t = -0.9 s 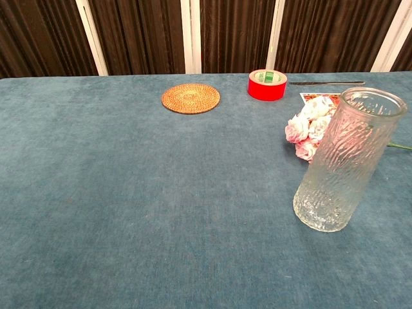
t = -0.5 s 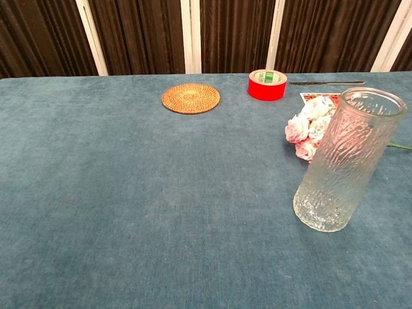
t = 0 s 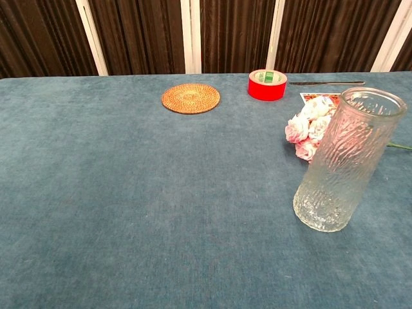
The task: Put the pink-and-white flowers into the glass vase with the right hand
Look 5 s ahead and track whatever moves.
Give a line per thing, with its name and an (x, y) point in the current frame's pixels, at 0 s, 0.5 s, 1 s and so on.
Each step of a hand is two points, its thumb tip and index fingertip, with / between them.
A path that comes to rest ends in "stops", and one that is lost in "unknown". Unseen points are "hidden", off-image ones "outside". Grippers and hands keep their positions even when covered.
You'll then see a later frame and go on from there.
pink-and-white flower bouquet: (337, 132) (337, 132) (337, 132) (337, 132) (336, 132) (337, 134) (334, 134) (332, 99) (348, 3) (383, 1) (380, 0)
right robot hand: outside outside (404, 100)/(391, 81) (365, 115)/(340, 101) (350, 123)/(324, 100) (341, 128)/(321, 103) (334, 127)/(321, 103) (326, 97)/(331, 70) outside outside outside

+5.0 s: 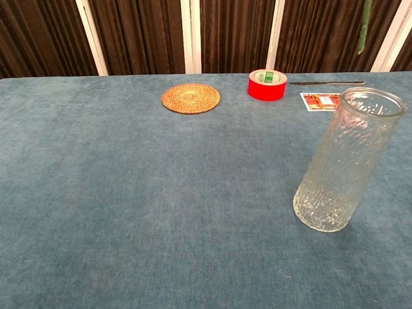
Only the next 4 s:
pink-and-white flower bouquet: (380, 0) (367, 0) (378, 0) (387, 0) (383, 22) (376, 43) (377, 56) stops

